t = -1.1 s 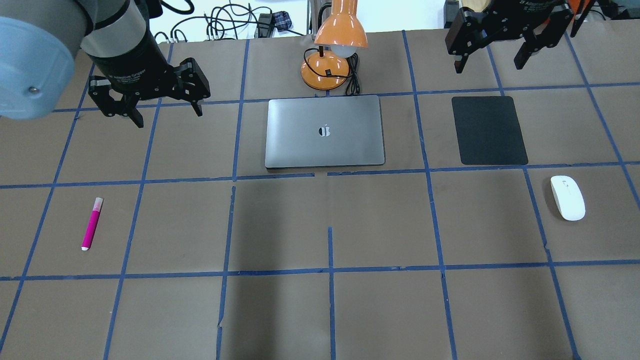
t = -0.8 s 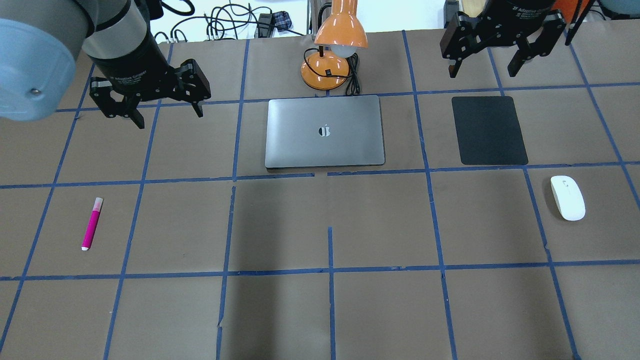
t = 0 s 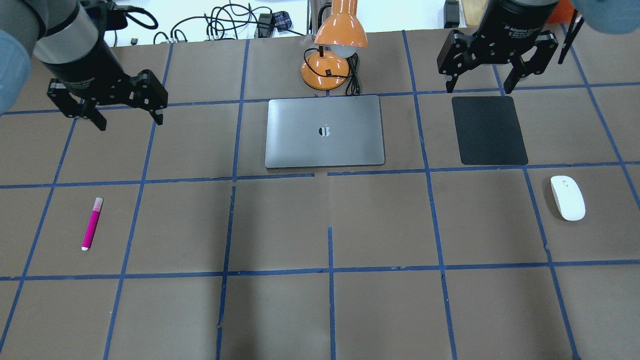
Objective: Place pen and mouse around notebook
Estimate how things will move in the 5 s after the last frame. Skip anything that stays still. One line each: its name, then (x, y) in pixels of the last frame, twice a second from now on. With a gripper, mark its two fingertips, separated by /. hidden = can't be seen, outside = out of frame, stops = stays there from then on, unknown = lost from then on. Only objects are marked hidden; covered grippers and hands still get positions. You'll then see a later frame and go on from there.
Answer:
pink pen: (92, 224) (92, 224) (92, 224) (92, 224) (92, 224) (96, 213) (102, 199) (145, 185) (213, 170) (288, 167) (315, 190)
white computer mouse: (568, 197) (568, 197) (568, 197) (568, 197) (568, 197) (569, 195) (570, 193) (550, 174) (514, 145) (492, 132) (491, 132)
robot's left gripper: (107, 127)/(159, 121) (37, 144)/(83, 141) (54, 166)/(91, 169) (75, 202)/(106, 208) (84, 211)/(104, 215) (91, 212)/(97, 213) (91, 196)/(97, 196) (135, 166)/(141, 162) (200, 160)/(205, 155) (271, 167)/(273, 161) (324, 202)/(325, 196)
robot's right gripper: (450, 89)/(503, 90) (465, 99)/(516, 99) (534, 133)/(578, 132) (549, 180)/(586, 176) (554, 193)/(591, 189) (554, 201)/(589, 197) (555, 200)/(581, 198) (552, 167)/(578, 165) (492, 127)/(515, 126) (479, 132)/(502, 132) (481, 106)/(518, 105)

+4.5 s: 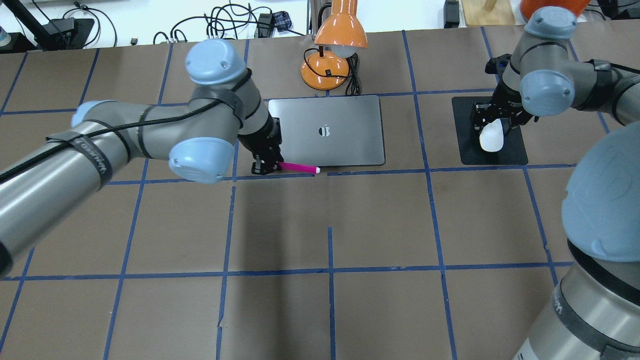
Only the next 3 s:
pink pen: (293, 167) (316, 192) (336, 213) stops
robot's left gripper: (276, 169)/(278, 163) (325, 204)/(325, 198) (323, 215)/(324, 209) (304, 211)/(312, 192) (245, 178)/(281, 157) (178, 123)/(228, 114) (160, 109)/(212, 104)
robot's right gripper: (479, 132)/(503, 132) (481, 102)/(519, 102) (465, 77)/(513, 77) (429, 104)/(482, 103) (435, 101)/(488, 100) (440, 96)/(493, 95) (440, 96)/(493, 94)

